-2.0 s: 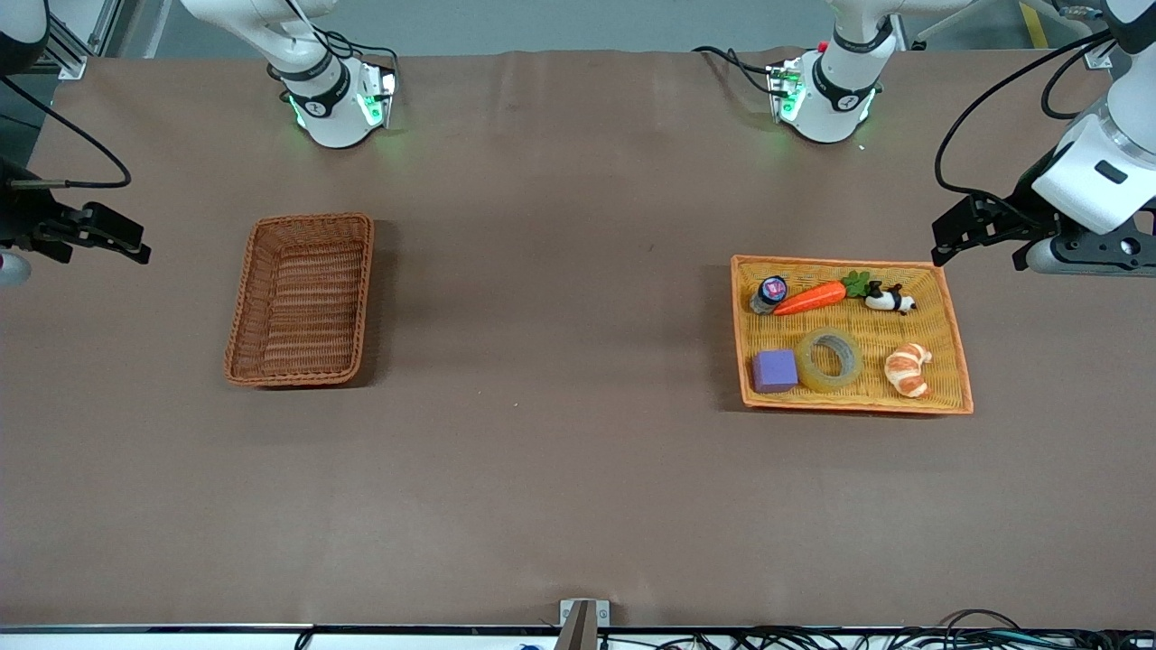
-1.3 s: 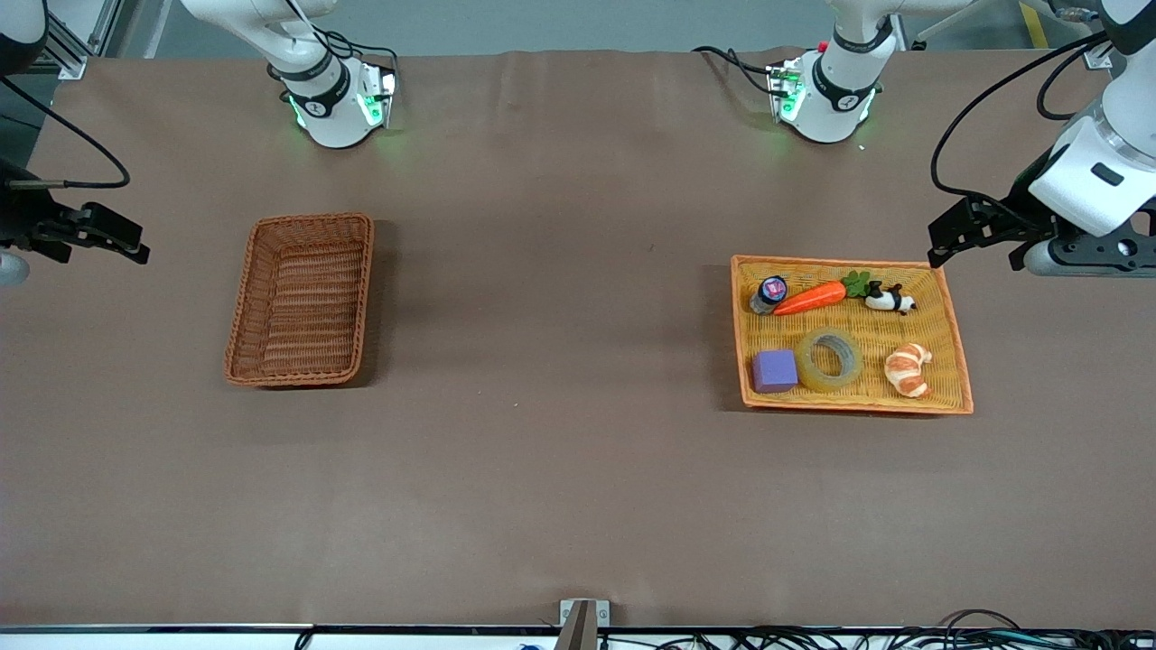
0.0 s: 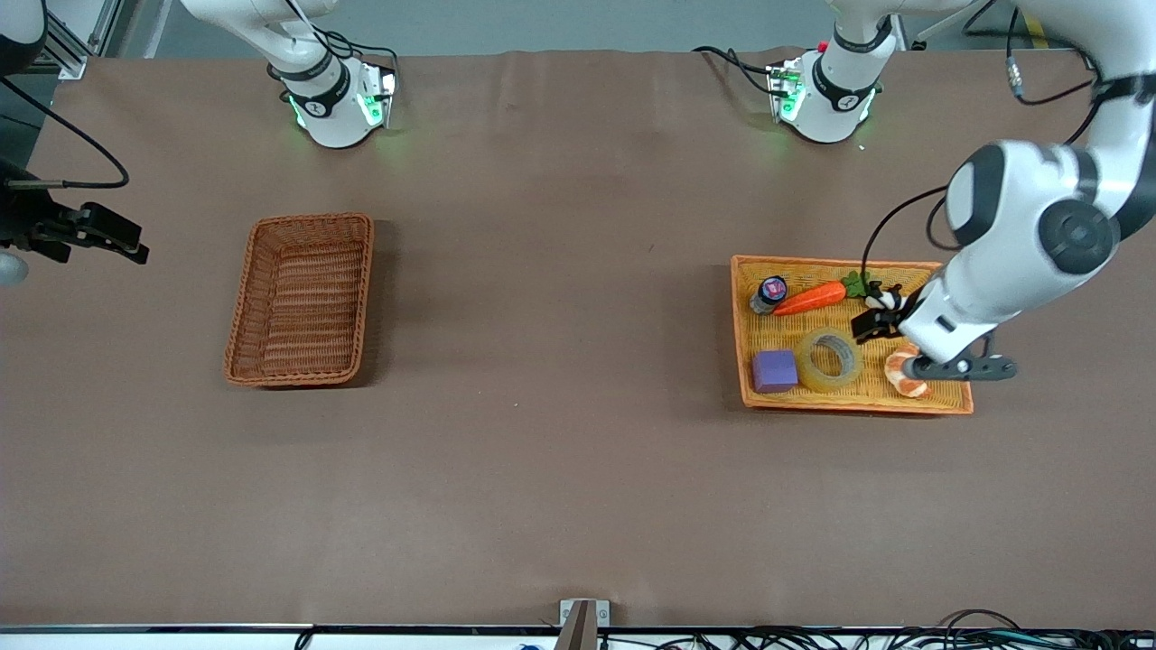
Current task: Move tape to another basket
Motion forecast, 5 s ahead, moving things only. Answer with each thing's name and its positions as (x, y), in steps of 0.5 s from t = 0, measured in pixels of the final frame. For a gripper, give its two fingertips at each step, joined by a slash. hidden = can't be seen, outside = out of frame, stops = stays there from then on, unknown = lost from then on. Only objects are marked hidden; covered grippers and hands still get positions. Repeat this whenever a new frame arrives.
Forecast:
yellowish tape roll: (829, 359) (829, 359) (829, 359) (841, 354) (829, 344) (741, 330) (618, 323) (546, 326) (531, 335) stops
robot's left gripper: (861, 338)/(918, 339) (835, 356)/(884, 354) (829, 354)/(866, 353) (853, 356)/(863, 355) (871, 343)/(883, 343) (754, 330)/(767, 331) (628, 326)/(640, 328) (562, 327)/(572, 330) (540, 323)/(556, 327) (557, 305)/(609, 314) (714, 311)/(777, 308)
robot's right gripper: (71, 256)/(143, 257) (70, 255)/(142, 257) (59, 254)/(131, 257) (59, 252)/(130, 255) (71, 254)/(142, 255) (71, 254)/(143, 255) (78, 256)/(150, 256) (122, 274)/(193, 268) (230, 323)/(294, 311) (311, 329)/(370, 320) (454, 316)/(504, 316)

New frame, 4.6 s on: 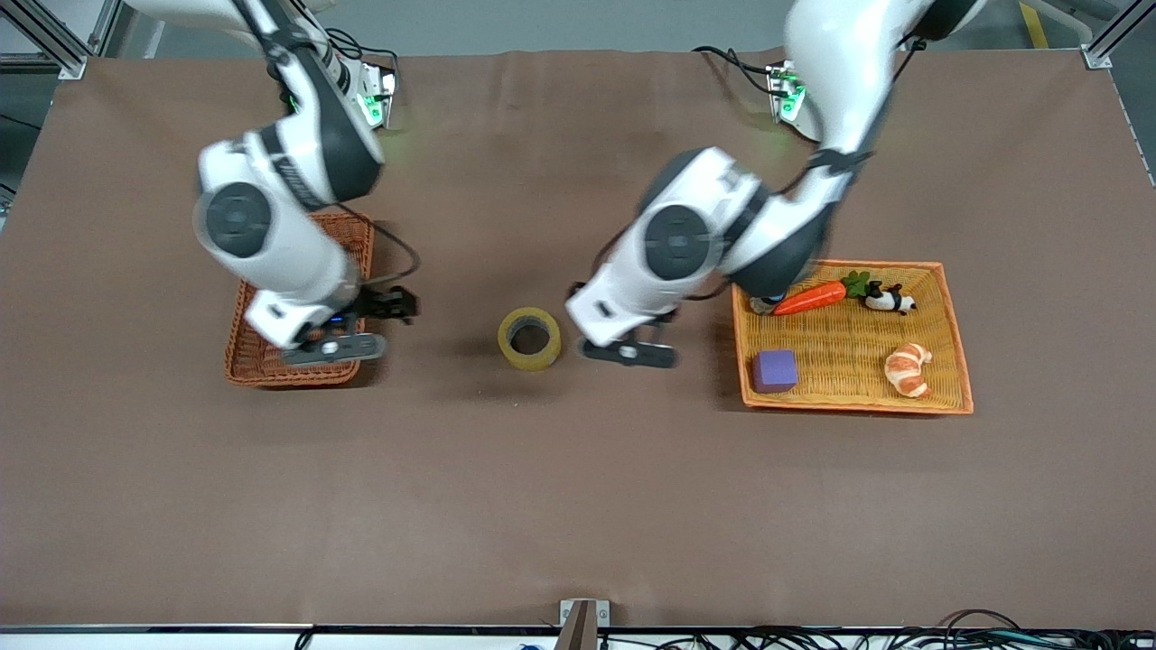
yellowish tape roll: (529, 338) (529, 338) (526, 338) (517, 341) (497, 340) (416, 317) (364, 306) (342, 307) (319, 308) (307, 309) (307, 309)
robot's left gripper: (581, 307)/(636, 315) (754, 309)/(818, 304) (883, 286)/(952, 283) (895, 282)/(963, 280) (923, 266)/(993, 262) (923, 264)/(992, 259) (919, 258)/(989, 257) (922, 261)/(992, 259) (938, 263)/(1010, 260) (952, 264)/(1025, 260) (947, 265)/(1020, 261)
robot's right gripper: (346, 326)/(403, 319) (469, 316)/(518, 318) (491, 325)/(534, 329) (500, 334)/(511, 336) (465, 338)/(476, 340) (371, 310)/(383, 312) (299, 290)/(311, 290) (245, 295)/(257, 295) (266, 306)/(277, 305) (259, 314)/(290, 312) (181, 321)/(240, 319)

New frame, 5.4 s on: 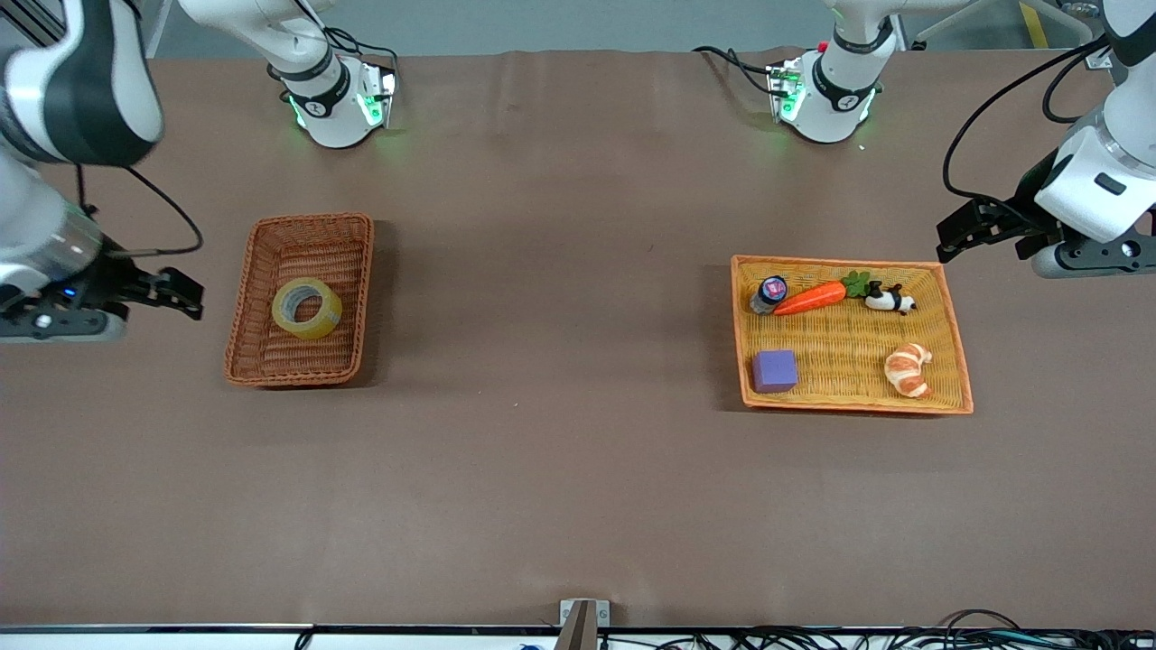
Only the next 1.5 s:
robot's right gripper: (124, 314)/(193, 312) (67, 274)/(146, 273) (74, 272)/(151, 270) (76, 272)/(152, 270)

